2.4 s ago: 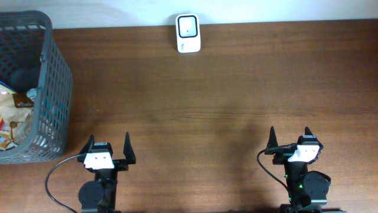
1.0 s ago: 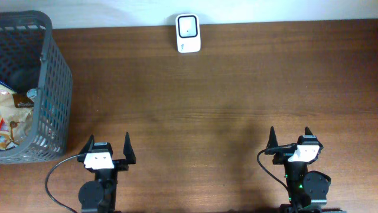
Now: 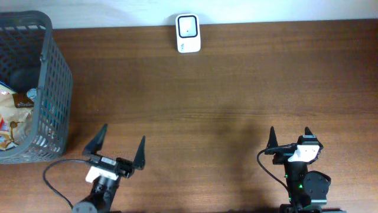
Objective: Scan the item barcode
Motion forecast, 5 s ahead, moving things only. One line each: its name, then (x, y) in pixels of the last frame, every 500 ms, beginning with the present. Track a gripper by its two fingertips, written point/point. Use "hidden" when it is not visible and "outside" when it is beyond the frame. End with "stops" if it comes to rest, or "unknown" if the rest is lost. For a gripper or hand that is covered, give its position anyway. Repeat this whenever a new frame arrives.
robot's left gripper: (108, 124)/(142, 136) (97, 103)/(135, 115) (91, 51)/(126, 53) outside outside outside/(12, 103) outside/(22, 113) (11, 131)/(39, 118) (30, 123)/(30, 123) outside outside

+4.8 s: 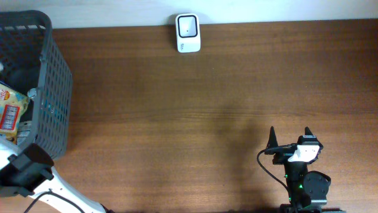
beige and brown snack pouch: hidden (66, 25) (168, 62) (155, 60) (142, 59) (153, 66) (178, 78) (207, 101) (209, 104) stops
robot's left gripper: outside (62, 8)/(62, 8) (166, 60)/(166, 60) (189, 97)/(189, 97) (141, 69)/(141, 69) (144, 80)/(144, 80) (166, 93)/(166, 93) (205, 96)/(206, 96) (190, 82)/(210, 82) (90, 31)/(124, 25) outside/(22, 36)

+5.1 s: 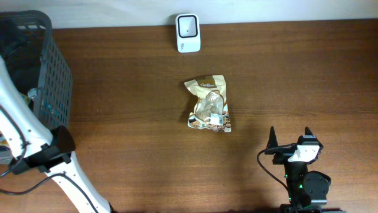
teal mouthwash bottle: (41, 104) (41, 104) (41, 104) (41, 104) (41, 104) (41, 103) (36, 96) (14, 54) (62, 19) (120, 26) (138, 51)
robot's left gripper: outside/(17, 40) outside/(12, 67) (5, 94)/(34, 79) (25, 104)/(49, 95) (32, 102)/(46, 97) (34, 101)/(44, 97) (30, 97)/(40, 93) outside (24, 14)/(35, 11) (136, 28)/(146, 29) (143, 59)/(152, 60)

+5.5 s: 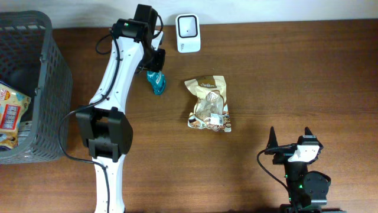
yellow snack bag: (8, 115) (8, 115) (8, 115) (8, 115) (8, 115) (9, 115) (11, 115) (12, 114) (18, 114) (28, 111) (30, 111)
robot's left gripper: (150, 66)/(158, 68) (146, 66)/(164, 68) (138, 31)/(161, 34) outside/(36, 28) outside outside/(20, 96) outside/(15, 108) outside/(20, 111) (16, 116)/(16, 116) (20, 105)/(42, 104) (18, 109)/(41, 109)

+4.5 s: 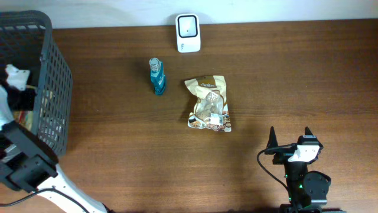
yellow snack bag: (28, 111) (30, 111) (24, 98) (45, 82) (111, 68) (177, 54) (228, 60) (247, 86) (250, 95) stops
robot's left gripper: (20, 105)/(42, 104) (18, 109)/(41, 109) (29, 118)/(29, 118) (6, 58)/(6, 58) (71, 13)/(71, 13) (191, 45)/(191, 45) (237, 66)/(237, 66) (246, 90)/(246, 90) (238, 84)/(263, 78) (153, 16)/(190, 20) outside

